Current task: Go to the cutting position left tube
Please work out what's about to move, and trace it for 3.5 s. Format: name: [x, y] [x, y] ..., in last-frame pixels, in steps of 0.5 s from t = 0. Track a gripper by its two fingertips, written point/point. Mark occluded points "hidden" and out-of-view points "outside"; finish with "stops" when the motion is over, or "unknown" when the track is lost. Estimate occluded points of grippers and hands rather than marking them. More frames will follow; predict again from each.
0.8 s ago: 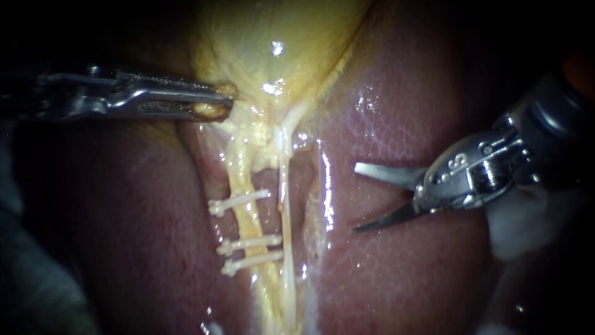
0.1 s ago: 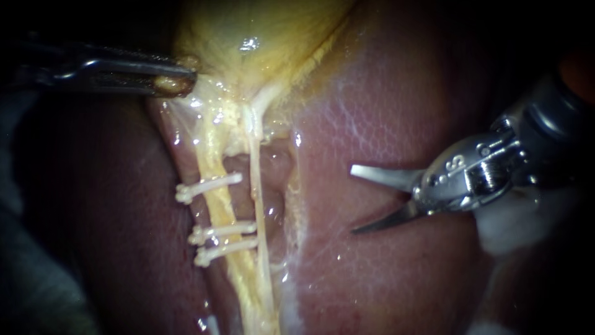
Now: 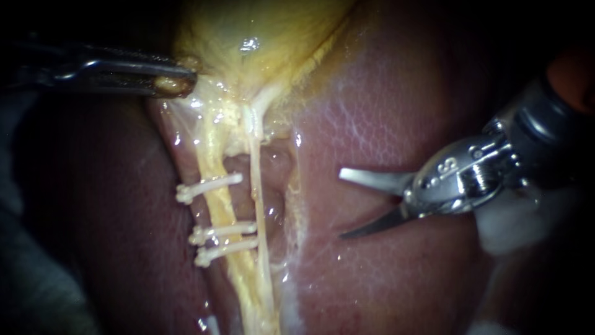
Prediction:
yellowish tube with white clips: [223, 213] [226, 215] [227, 216] [227, 216] [226, 216] [223, 216] [214, 218] [208, 219]
right gripper: [339, 173]/[338, 236] [277, 196]/[277, 256] [251, 196]/[252, 249] [241, 199]/[242, 247] [220, 202]/[218, 247] [182, 204]/[181, 248] [154, 205]/[160, 248] [147, 207]/[154, 251]

